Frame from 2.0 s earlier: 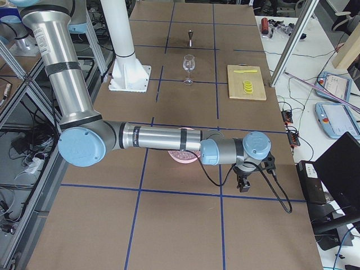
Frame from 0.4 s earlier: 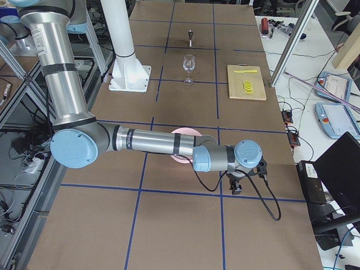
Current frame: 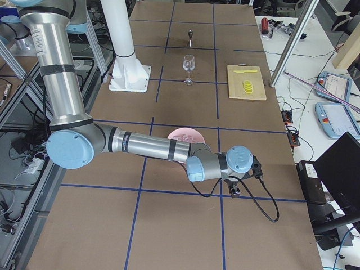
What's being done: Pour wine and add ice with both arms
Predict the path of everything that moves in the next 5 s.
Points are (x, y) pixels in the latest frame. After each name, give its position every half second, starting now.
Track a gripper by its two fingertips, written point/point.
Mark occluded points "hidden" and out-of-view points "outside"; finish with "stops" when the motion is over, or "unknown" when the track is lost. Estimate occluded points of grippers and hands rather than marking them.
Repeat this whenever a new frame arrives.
robot's left gripper: outside (206, 6)/(201, 9) (198, 12)/(193, 15) (197, 15)/(193, 18) (194, 22)/(190, 26) (188, 30)/(185, 34) (185, 33)/(182, 37) (184, 35)/(181, 40) (185, 36)/(182, 41) (186, 36)/(183, 41) (189, 34)/(187, 40)
robot's right gripper: (225, 171)/(231, 191) (223, 171)/(231, 189) (223, 170)/(231, 188) (223, 169)/(231, 187) (222, 168)/(231, 186) (221, 167)/(229, 185) (218, 166)/(227, 184) stops

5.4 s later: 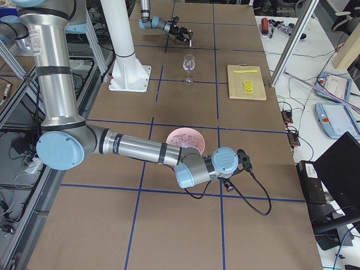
robot's left gripper: (190, 35)/(188, 41) (191, 36)/(189, 41) (191, 37)/(190, 41) (192, 38)/(190, 42) (192, 40)/(191, 42) (195, 38)/(194, 39) (197, 38)/(196, 40) (197, 38)/(195, 40) (196, 39)/(195, 41) (196, 43)/(194, 45) (196, 45)/(194, 48)

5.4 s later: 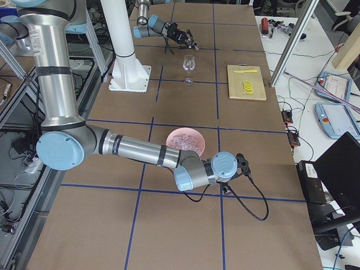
steel jigger: (193, 44) (193, 46) (193, 47) (194, 48) (194, 48) (194, 51) (195, 45) (195, 38) (195, 30) (194, 27) (194, 24)
robot's left gripper: (196, 46)/(195, 48) (197, 47)/(195, 50) (197, 47)/(196, 50) (198, 47)/(197, 50) (197, 49)/(196, 51) (197, 53)/(195, 55) (198, 47)/(196, 49) (199, 41)/(197, 44) (198, 31)/(196, 34) (196, 27)/(195, 29) (195, 26)/(194, 27)

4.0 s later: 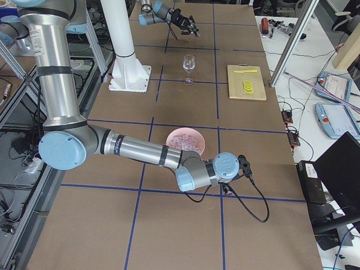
robot's left gripper: (198, 32)/(196, 35) (197, 27)/(195, 29) (195, 26)/(194, 27) (194, 28)/(193, 29) (193, 33)/(192, 33) (194, 33)/(194, 34) (194, 34)/(194, 35) (193, 35)/(193, 36) stops

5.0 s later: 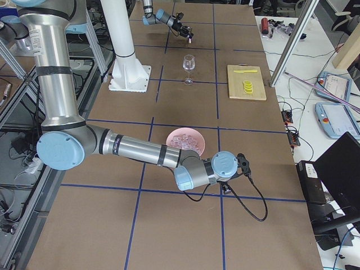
robot's left gripper: (192, 36)/(191, 38) (192, 36)/(190, 39) (189, 33)/(185, 38) (184, 33)/(178, 37) (185, 22)/(180, 27) (194, 15)/(189, 20) (197, 16)/(193, 20) stops
robot's right gripper: (217, 168)/(224, 186) (217, 168)/(224, 187) (217, 168)/(224, 186) (217, 167)/(224, 186) (222, 151)/(226, 170) (214, 137)/(215, 154) (212, 126)/(212, 142) (201, 125)/(200, 140) (188, 133)/(185, 147) (182, 140)/(180, 153) (182, 142)/(181, 150)

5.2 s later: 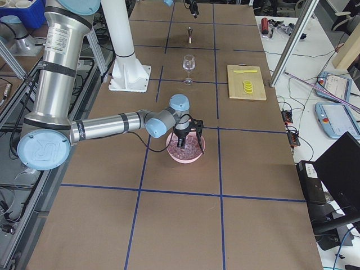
clear ice cube: (181, 147) (190, 126) (199, 104) (197, 78) (192, 51) (189, 53) (186, 56) (189, 65) stops
robot's left gripper: (197, 15)/(195, 19) (198, 15)/(195, 18) (198, 15)/(196, 18) (198, 15)/(195, 18) (198, 15)/(195, 18) (198, 15)/(195, 18) (198, 15)/(195, 18) (197, 15)/(195, 18) (196, 16)/(194, 19) (201, 11)/(198, 15) outside/(207, 1)
robot's right gripper: (183, 143)/(182, 148) (186, 139)/(185, 143) (198, 107)/(198, 111) (199, 62)/(198, 65) (192, 49)/(191, 52) (189, 50)/(188, 53) (190, 48)/(187, 55) (195, 55)/(191, 63) (207, 87)/(206, 100) (223, 134)/(227, 151) (221, 157)/(226, 176)

